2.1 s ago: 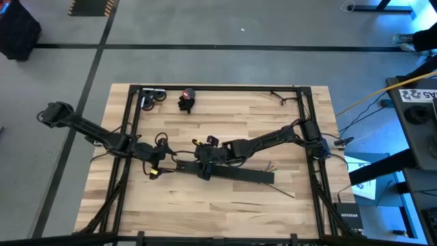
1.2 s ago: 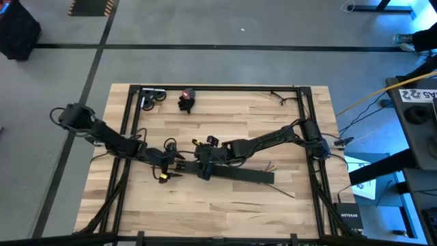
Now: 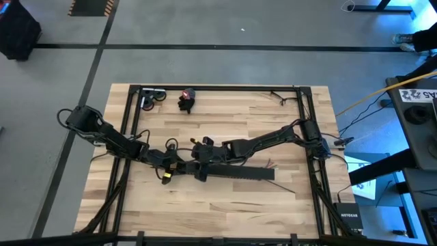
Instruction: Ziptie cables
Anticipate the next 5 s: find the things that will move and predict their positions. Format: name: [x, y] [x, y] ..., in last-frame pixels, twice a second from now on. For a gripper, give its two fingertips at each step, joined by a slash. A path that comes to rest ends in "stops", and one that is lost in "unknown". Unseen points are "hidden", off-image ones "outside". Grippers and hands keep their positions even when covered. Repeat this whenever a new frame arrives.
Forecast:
robot's left gripper: [186, 164]/[185, 173] [186, 164]/[185, 173] [186, 163]/[185, 173] [186, 163]/[185, 172] [187, 164]/[186, 173] [189, 163]/[188, 172] [187, 163]/[186, 172] [187, 162]/[187, 173] [187, 157]/[186, 170] [186, 143]/[186, 152] [186, 139]/[186, 139]
robot's right gripper: [189, 164]/[192, 155] [196, 169]/[198, 160] [198, 172]/[200, 161] [194, 172]/[195, 162] [187, 171]/[189, 162] [184, 170]/[186, 161] [187, 171]/[189, 162] [188, 173]/[191, 159] [193, 162]/[196, 149] [205, 150]/[208, 142] [234, 142]/[235, 141]

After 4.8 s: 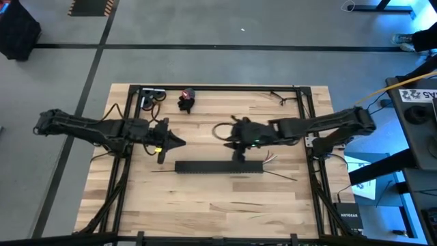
robot's left gripper: [186, 143]/[186, 144] [184, 129]/[184, 129] [185, 134]/[185, 135] [185, 135]/[185, 135] [177, 137]/[177, 137] [170, 142]/[170, 142] stops
robot's right gripper: [223, 145]/[224, 141] [257, 136]/[257, 135] [270, 138]/[270, 137] [270, 146]/[270, 146] stops

